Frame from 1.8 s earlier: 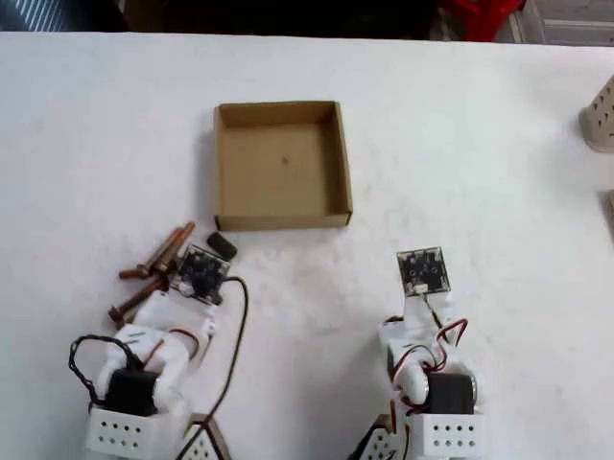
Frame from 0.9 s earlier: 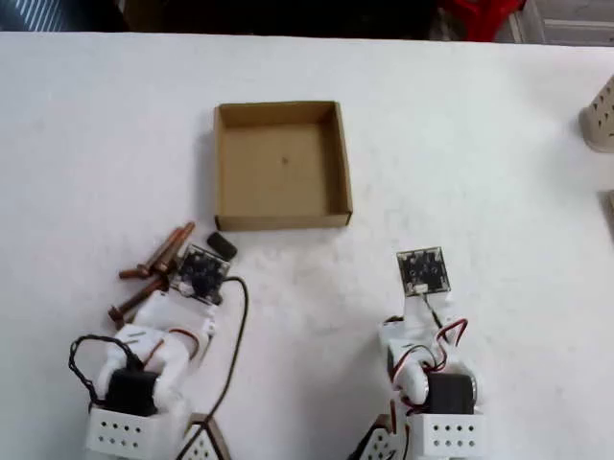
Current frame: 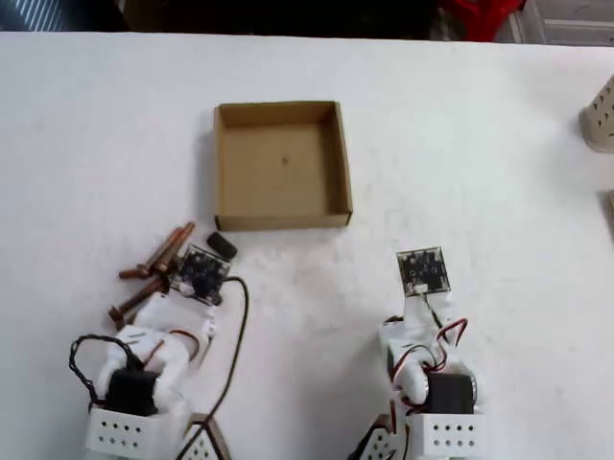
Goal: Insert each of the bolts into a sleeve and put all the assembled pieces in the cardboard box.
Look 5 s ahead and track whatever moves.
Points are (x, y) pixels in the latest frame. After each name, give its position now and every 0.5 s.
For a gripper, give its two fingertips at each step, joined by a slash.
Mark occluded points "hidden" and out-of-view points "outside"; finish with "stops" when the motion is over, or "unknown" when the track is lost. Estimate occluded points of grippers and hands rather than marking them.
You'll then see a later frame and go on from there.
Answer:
left gripper: (180, 313)/(190, 317) (183, 300)/(193, 304) (156, 287)/(167, 290) (116, 279)/(127, 279) (75, 270)/(86, 267) (35, 261)/(46, 256) (15, 291)/(25, 283) outside outside outside outside
right gripper: (411, 321)/(420, 320) (411, 321)/(420, 320) (420, 320)/(430, 319) (422, 321)/(432, 320) (424, 321)/(434, 320) (426, 322)/(436, 321) (403, 320)/(413, 315) (377, 314)/(387, 306) (301, 284)/(315, 270) (228, 255)/(246, 237) (224, 254)/(239, 238)

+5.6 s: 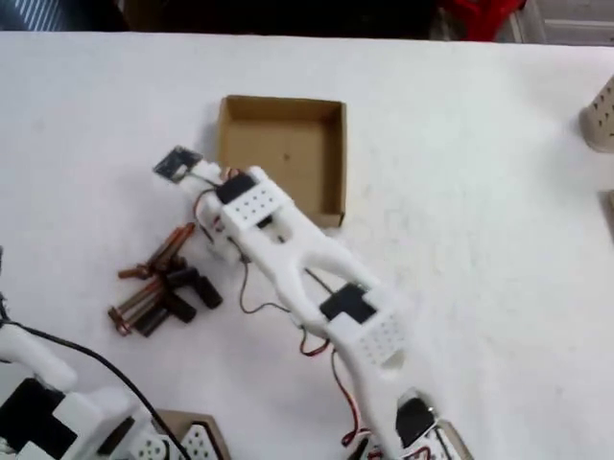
rusty bolt: (159, 252) (159, 252) hidden hidden hidden (103, 238) (102, 238) (101, 237) (100, 234) (101, 231) (105, 227)
rusty bolt: (175, 247) (175, 247) hidden hidden hidden (109, 244) stops
left gripper: outside (77, 240)/(96, 235) (141, 243)/(162, 246) (149, 249)/(170, 256) (109, 255)/(130, 262) (76, 261)/(97, 267) (66, 244)/(99, 241) (63, 245)/(93, 233) (62, 249)/(88, 231) (63, 248)/(83, 229) (69, 240)/(83, 225)
right gripper: (218, 253)/(231, 240) (307, 252)/(322, 242) (335, 262)/(351, 253) (340, 268)/(356, 258) (339, 269)/(356, 259) (339, 269)/(355, 260) (331, 277)/(347, 266) (329, 280)/(343, 268) (327, 287)/(340, 274) stops

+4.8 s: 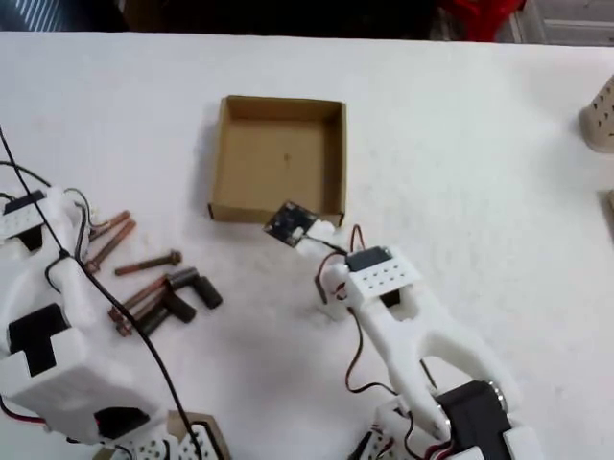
rusty bolt: (104, 228) (107, 224) (122, 227) (123, 227) (121, 229) (116, 237) (116, 236) (114, 236) (119, 233) stops
rusty bolt: (109, 244) (112, 244) (118, 266) stops
left gripper: (65, 243)/(82, 227) (75, 236)/(86, 221) (91, 224)/(106, 211) (90, 223)/(114, 207) (90, 230)/(113, 216) (96, 237)/(110, 227) (97, 236)/(107, 226) (96, 235)/(105, 224) (101, 231)/(111, 221) stops
right gripper: (325, 290)/(338, 277) (325, 290)/(338, 277) (325, 290)/(338, 277) (325, 290)/(338, 277) (325, 290)/(338, 277) (325, 290)/(338, 277) (325, 290)/(338, 277) (325, 287)/(337, 274) (319, 267)/(334, 256) (310, 234)/(328, 226) (300, 209)/(321, 202)

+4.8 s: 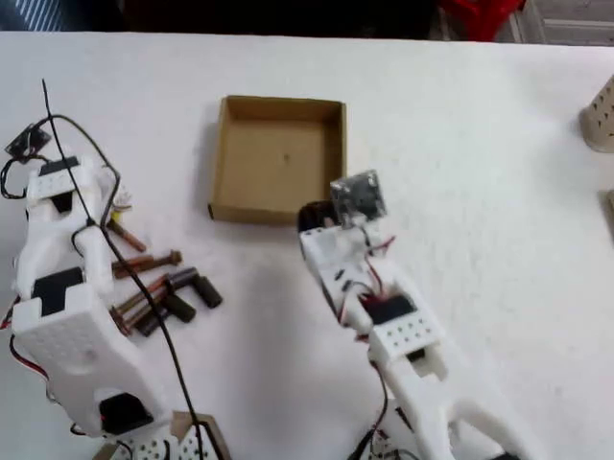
black sleeve: (315, 215) (306, 211) (297, 207) (288, 209) (278, 214) (268, 219) (268, 219) (268, 219) hidden hidden hidden
rusty bolt: (121, 233) (124, 232) (127, 232) hidden hidden hidden hidden (226, 148) (257, 180) (263, 167) (265, 156)
left gripper: (104, 229)/(113, 219) (107, 227)/(117, 218) (110, 226)/(120, 217) (120, 210)/(132, 204) (135, 186)/(148, 182) (151, 161)/(164, 161) (177, 133)/(193, 132) (222, 144)/(240, 146) (250, 177)/(269, 180) (257, 163)/(276, 167) (258, 153)/(277, 156)
right gripper: (304, 211)/(324, 204) (295, 207)/(315, 200) (285, 204)/(307, 195) (275, 205)/(297, 196) (266, 210)/(287, 200) (256, 215)/(276, 204) stops

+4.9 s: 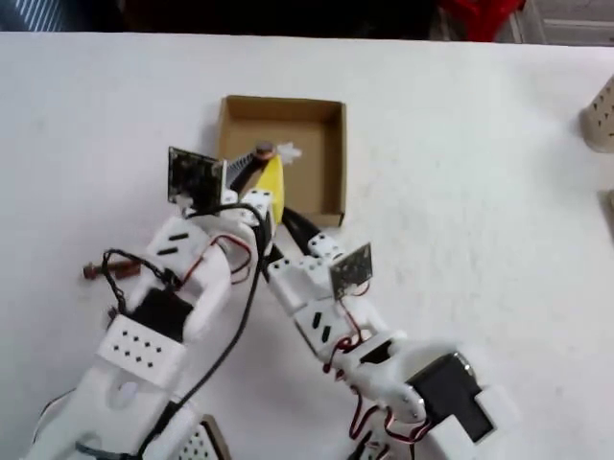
black sleeve: hidden hidden hidden hidden hidden hidden hidden hidden (270, 223) (281, 218) (318, 188)
rusty bolt: (265, 156) (266, 157) (255, 156) (263, 159) (266, 175) (265, 192) (265, 209) (266, 219) (269, 214) (281, 208) (319, 178)
left gripper: (258, 152)/(277, 155) (259, 154)/(278, 157) (248, 153)/(268, 156) (256, 157)/(276, 160) (259, 174)/(278, 177) (256, 190)/(307, 205) (250, 204)/(309, 223) (238, 193)/(298, 206) (187, 171)/(244, 168) (116, 258)/(145, 253) (104, 286)/(127, 278)
right gripper: (256, 215)/(276, 204) (256, 215)/(276, 204) (254, 217)/(275, 206) (256, 215)/(276, 205) (256, 217)/(276, 207) (256, 218)/(276, 207) (256, 219)/(276, 209) (256, 219)/(277, 210) (257, 216)/(280, 206) (268, 211)/(291, 202) (307, 181)/(330, 178)

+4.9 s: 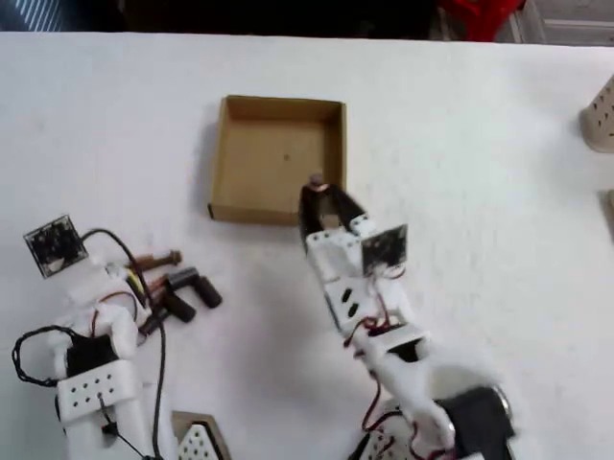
black sleeve: (316, 195) (327, 156) (336, 125) hidden (313, 164) hidden hidden hidden (310, 168) stops
rusty bolt: (317, 186) (329, 147) (340, 116) hidden (283, 152) hidden hidden hidden (281, 155) stops
left gripper: (104, 286)/(127, 278) (104, 286)/(127, 277) (105, 286)/(128, 277) (106, 286)/(129, 277) (104, 287)/(127, 279) (86, 296)/(110, 284) outside outside outside outside outside
right gripper: (304, 188)/(328, 185) (316, 152)/(339, 148) (324, 124)/(344, 119) (314, 137)/(340, 132) (302, 154)/(336, 146) (277, 158)/(308, 145) (251, 198)/(277, 181) (222, 264)/(246, 242) (202, 302)/(223, 279) (199, 300)/(215, 283) (210, 298)/(223, 284)

